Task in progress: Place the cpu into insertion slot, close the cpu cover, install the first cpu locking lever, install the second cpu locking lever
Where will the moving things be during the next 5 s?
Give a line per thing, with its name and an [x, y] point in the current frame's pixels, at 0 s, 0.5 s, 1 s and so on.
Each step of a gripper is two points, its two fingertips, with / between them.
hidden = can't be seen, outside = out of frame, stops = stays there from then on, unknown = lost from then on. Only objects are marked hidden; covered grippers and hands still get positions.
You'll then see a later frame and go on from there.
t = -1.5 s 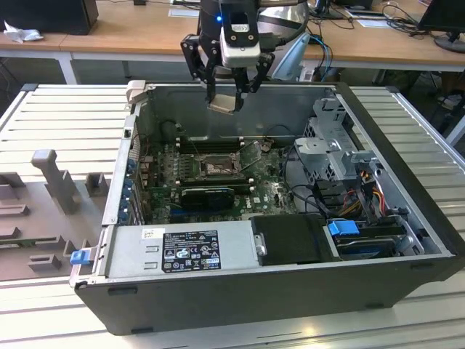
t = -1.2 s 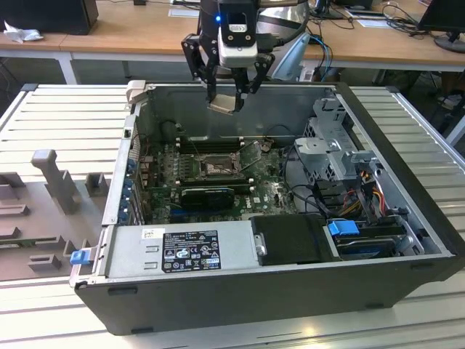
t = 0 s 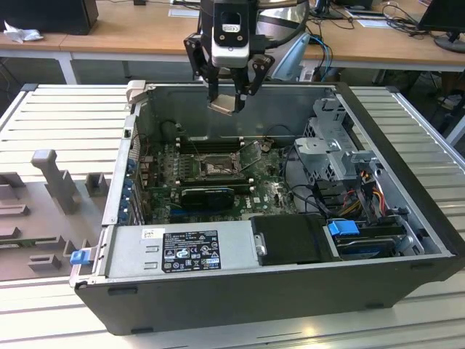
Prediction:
square silver CPU: [225, 104] [225, 104] [225, 105] [226, 105] [226, 106] [227, 107] [227, 108] [227, 108] [228, 110] stops
gripper: [237, 110]/[215, 102] [237, 111]/[216, 102] [237, 111]/[216, 102] [237, 112]/[217, 102] [237, 113]/[218, 102] [237, 115]/[219, 104] [237, 116]/[220, 104] [237, 117]/[221, 105] [237, 118]/[222, 105] [236, 120]/[224, 106] [235, 122]/[226, 107]

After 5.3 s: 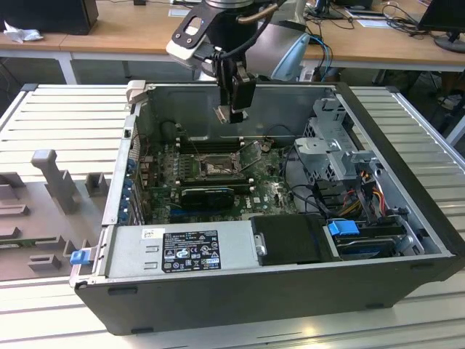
square silver CPU: [230, 113] [231, 114] [231, 116] [230, 118] [230, 121] [230, 124] [230, 127] [231, 129] [231, 132] [230, 136] [230, 138]
gripper: [235, 122]/[227, 107] [234, 123]/[228, 108] [234, 126]/[227, 110] [234, 128]/[227, 113] [233, 129]/[228, 114] [233, 132]/[229, 117] [232, 136]/[228, 121] [232, 139]/[228, 123] [231, 142]/[229, 126] [231, 145]/[228, 130] [231, 148]/[228, 132]

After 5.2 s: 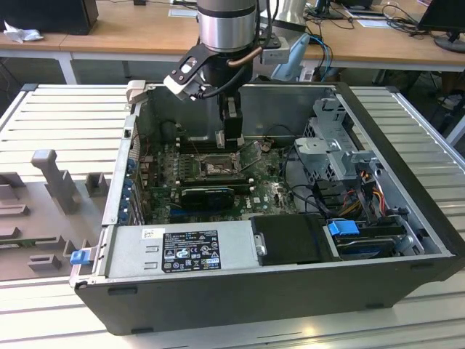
square silver CPU: [230, 138] [229, 141] [229, 143] [229, 145] [229, 146] [229, 148] [228, 149] [227, 151] [227, 152] stops
gripper: [230, 148]/[228, 133] [230, 151]/[228, 135] [230, 153]/[228, 138] [230, 155]/[228, 140] [230, 156]/[228, 141] [229, 157]/[227, 142] [229, 159]/[227, 143] [229, 160]/[227, 145] [227, 162]/[226, 147] stops

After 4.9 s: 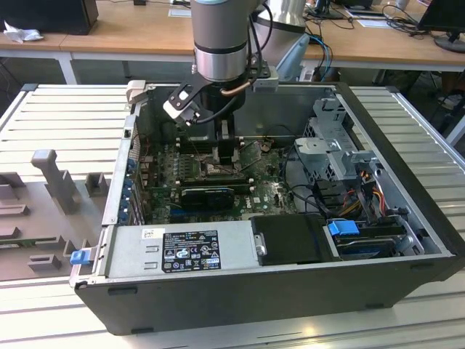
square silver CPU: [225, 155] [224, 156] [222, 158] [220, 159] [219, 160] [218, 162] stops
gripper: [225, 164]/[224, 149] [223, 164]/[222, 149] [221, 168]/[220, 153] [219, 169]/[218, 154] [219, 170]/[218, 155] stops

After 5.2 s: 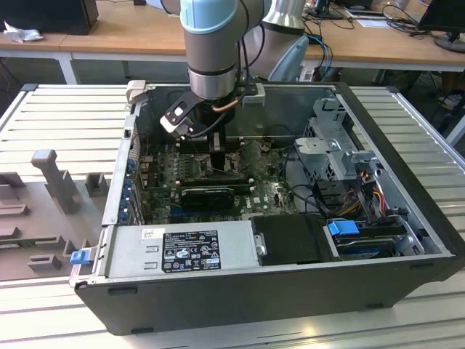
gripper: [218, 172]/[218, 155] [218, 166]/[218, 159] [218, 162]/[218, 162] [218, 161]/[218, 161] [218, 161]/[218, 160] [218, 160]/[218, 160] [221, 160]/[221, 160] [226, 160]/[226, 160] [223, 157]/[223, 157] [225, 156]/[225, 156] [225, 154]/[225, 154]

